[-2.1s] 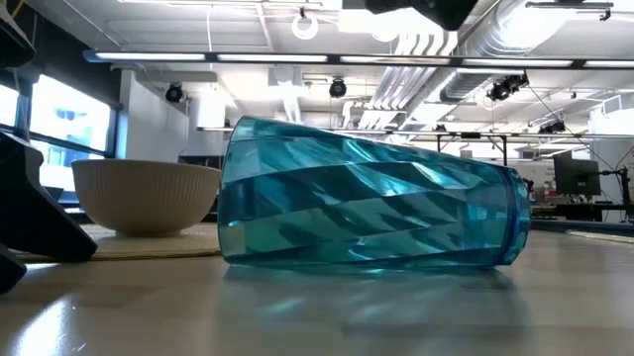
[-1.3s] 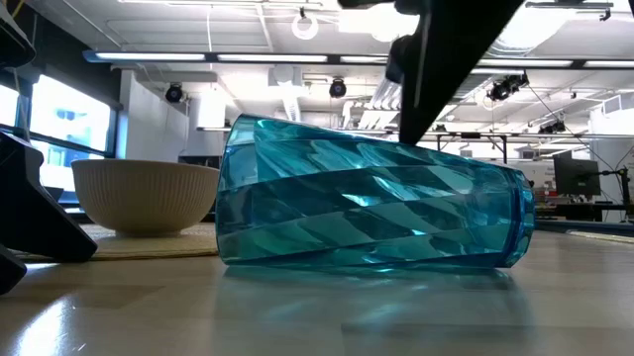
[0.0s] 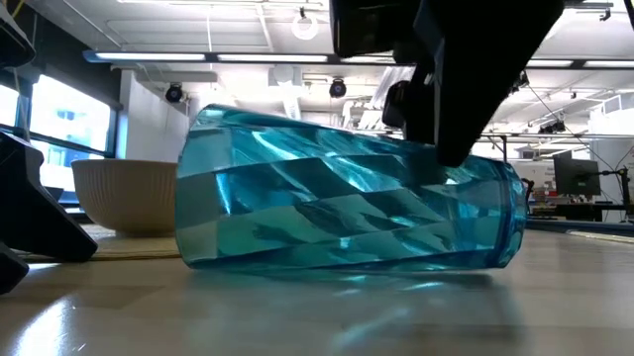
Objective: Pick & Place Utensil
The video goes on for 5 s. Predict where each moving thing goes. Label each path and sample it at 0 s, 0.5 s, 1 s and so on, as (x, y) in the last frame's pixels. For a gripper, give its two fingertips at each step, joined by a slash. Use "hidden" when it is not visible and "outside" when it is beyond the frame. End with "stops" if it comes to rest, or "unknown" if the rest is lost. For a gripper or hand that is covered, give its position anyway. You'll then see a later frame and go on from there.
blue faceted cup: (345, 193) (350, 193) (349, 192) (347, 192) (342, 193) (339, 193) (333, 194) (327, 196) stops
robot's left gripper: (96, 248)/(26, 277) (96, 248)/(27, 276) (96, 249)/(26, 277) (96, 248)/(27, 277) (97, 247)/(30, 275) (98, 246)/(31, 273) (101, 242)/(39, 267) (150, 236)/(124, 250) (220, 210)/(228, 214) (249, 211)/(273, 209) (260, 210)/(286, 206)
robot's right gripper: (448, 163)/(419, 193) (452, 160)/(427, 193) (475, 158)/(436, 197) (512, 223)/(460, 234) (478, 219)/(430, 232) (483, 268)/(435, 268) (466, 229)/(423, 243) (437, 232)/(403, 238) (486, 261)/(436, 250) (436, 238)/(395, 231) (408, 260)/(373, 247)

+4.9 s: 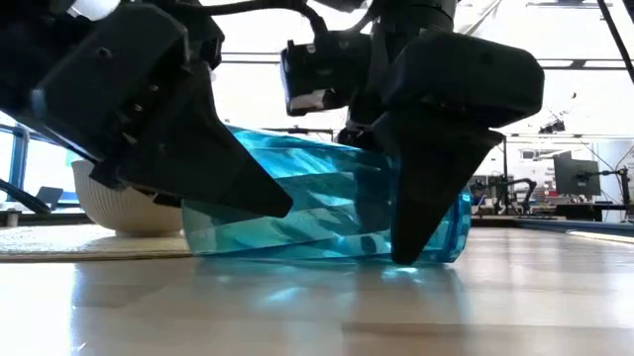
blue faceted cup: (323, 198) (332, 198) (359, 178) (339, 67) (293, 112) (278, 113) (265, 138) (259, 150) (263, 150) (262, 146) (260, 142)
robot's left gripper: (260, 210)/(286, 207) (256, 212)/(280, 215) (170, 142)/(164, 130) (124, 122)/(92, 92) (117, 117)/(77, 85) (131, 114)/(107, 80) (148, 121)/(138, 96) (146, 125)/(133, 100) stops
robot's right gripper: (403, 260)/(370, 247) (408, 260)/(378, 248) (477, 248)/(433, 237) (382, 132)/(378, 125) (302, 183)/(324, 170) (257, 168)/(282, 175) (229, 197)/(255, 203) (225, 205)/(253, 207) (225, 209)/(255, 215) (242, 204)/(270, 208) (240, 164)/(272, 170)

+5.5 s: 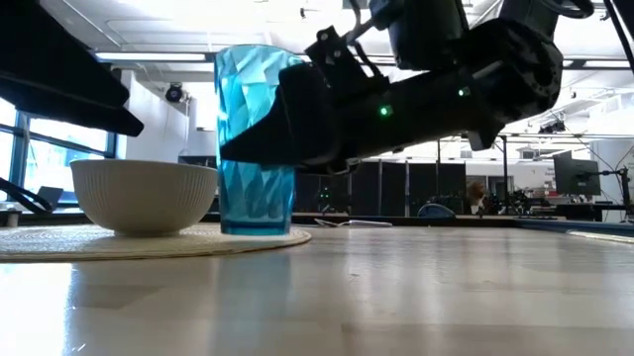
blue faceted cup: (258, 138) (274, 145) (281, 151) (278, 163) (274, 169) (270, 171) (267, 172) stops
robot's left gripper: (144, 127)/(130, 101) (142, 130)/(127, 105) (143, 129)/(128, 104) (143, 128)/(127, 102) (143, 129)/(127, 102) (142, 129)/(124, 104) (142, 130)/(125, 103) (141, 131)/(125, 102) (141, 131)/(126, 101) (141, 132)/(126, 101) (132, 143)/(108, 113)
robot's right gripper: (223, 152)/(257, 162) (240, 148)/(275, 157) (250, 152)/(280, 157) (253, 174)/(284, 176) (245, 182)/(276, 184) (242, 182)/(273, 184) (238, 182)/(270, 185) (243, 199)/(276, 201) (248, 210)/(282, 214) (286, 205)/(317, 204) (475, 188)/(497, 172)

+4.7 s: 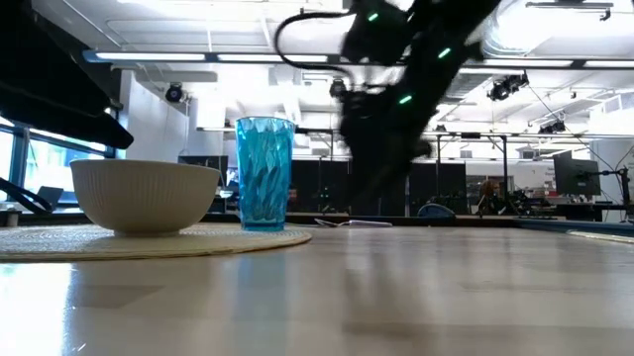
yellow straw: (605, 236) (605, 236) (605, 236) (605, 236) (605, 236) (584, 229) (532, 209) (479, 190) (401, 100) (344, 18) (304, 27)
robot's left gripper: (134, 140)/(112, 110) (127, 148)/(97, 118) (103, 169)/(46, 139) (53, 200)/outside (52, 201)/outside (52, 201)/outside (27, 212)/outside (23, 213)/outside stops
robot's right gripper: (349, 204)/(377, 199) (522, 196)/(553, 180) (555, 210)/(604, 202) (570, 227)/(614, 221) (581, 244)/(619, 244) (586, 244)/(605, 244) (578, 241)/(579, 241) (438, 168)/(438, 168) (363, 48)/(363, 48) outside outside

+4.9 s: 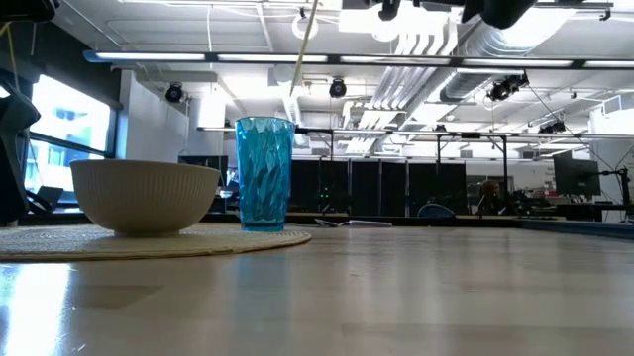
yellow straw: (311, 18) (276, 64) (282, 103) (274, 110) (265, 118) (257, 123) (249, 126) stops
robot's left gripper: (24, 213)/outside (24, 213)/outside (24, 213)/outside (24, 213)/outside (22, 214)/outside (11, 218)/outside stops
robot's right gripper: outside (284, 4)/(284, 5) (275, 60)/(281, 65) (302, 44)/(313, 55) (354, 85)/(367, 90) (354, 173)/(370, 176) (352, 201)/(369, 207) (341, 206)/(353, 210) (347, 217)/(354, 219) (341, 213)/(343, 213) (342, 224)/(342, 224)

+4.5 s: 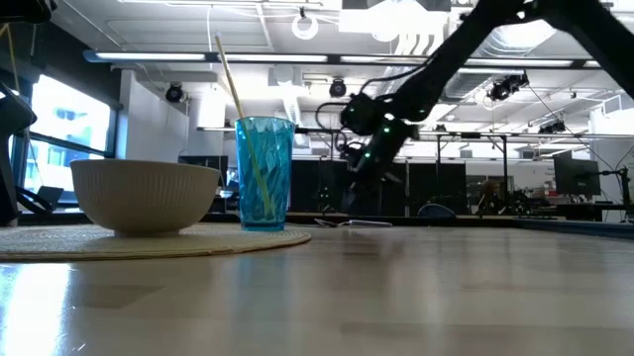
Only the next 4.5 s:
blue faceted cup: (265, 173) (265, 173) (265, 173) (249, 173) (230, 172) (216, 178) (207, 189) (198, 200) stops
yellow straw: (246, 128) (246, 128) (246, 128) (222, 140) (193, 157) (176, 172) (168, 187) (160, 202) stops
metal spoon: (353, 223) (365, 224) (378, 225) (397, 228) (417, 230) (425, 231) stops
white ribbed bowl: (146, 196) (146, 196) (146, 196) (128, 195) (105, 194) (96, 194) stops
robot's left gripper: (12, 218)/outside (12, 218)/outside (34, 199)/outside (117, 153)/(59, 120) (120, 149)/(64, 118) (128, 105)/(85, 56) (149, 44)/outside (110, 27)/outside (108, 28)/outside (110, 28)/outside
robot's right gripper: (341, 213)/(343, 213) (342, 224)/(342, 224) (366, 234)/(366, 234) (418, 226)/(418, 226) (430, 224)/(430, 224) (424, 213)/(424, 213) (409, 141)/(409, 141) (435, 123)/(440, 120) (427, 204)/(455, 200) (412, 235)/(445, 239)

